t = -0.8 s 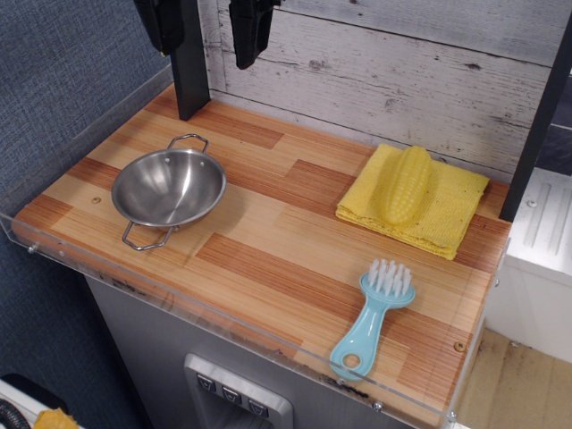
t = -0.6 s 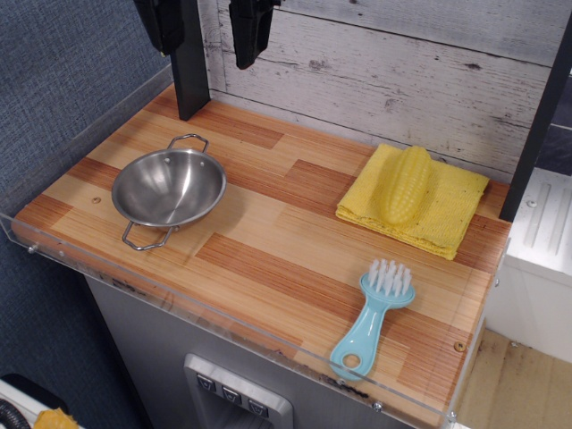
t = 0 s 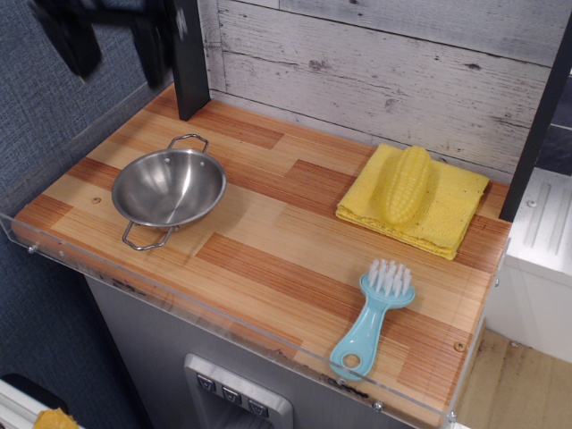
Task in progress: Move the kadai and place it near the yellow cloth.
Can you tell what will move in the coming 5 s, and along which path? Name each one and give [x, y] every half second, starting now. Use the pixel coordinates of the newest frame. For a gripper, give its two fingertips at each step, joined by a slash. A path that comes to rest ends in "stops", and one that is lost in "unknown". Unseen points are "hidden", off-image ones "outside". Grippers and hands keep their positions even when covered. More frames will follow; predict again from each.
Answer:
steel kadai: [169, 189] [178, 194] [223, 219] [227, 217] [225, 221] [226, 221] [227, 222] [216, 221] [190, 194] [211, 154] [247, 142]
black robot gripper: [84, 80]/[156, 88] [107, 161]/[163, 170] [116, 150]/[174, 166] [134, 130]/[194, 145] [201, 200]/[256, 227] [215, 224]/[262, 251] [229, 248]/[268, 275] [231, 248]/[254, 266] [217, 211]/[227, 220] [241, 168]/[252, 177] [276, 154]/[287, 163]

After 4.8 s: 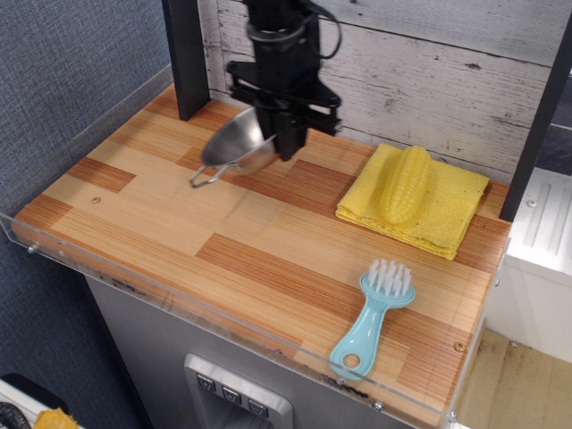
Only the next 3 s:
steel kadai: [247, 141] [248, 144] [249, 147] [251, 150] [245, 161] stops
black robot gripper: [275, 153]/[286, 161] [277, 156]/[289, 165] [278, 160]/[292, 169] [279, 163]/[295, 173] [252, 133]/[293, 140] [219, 44]/[277, 38] [182, 13]/[246, 9]

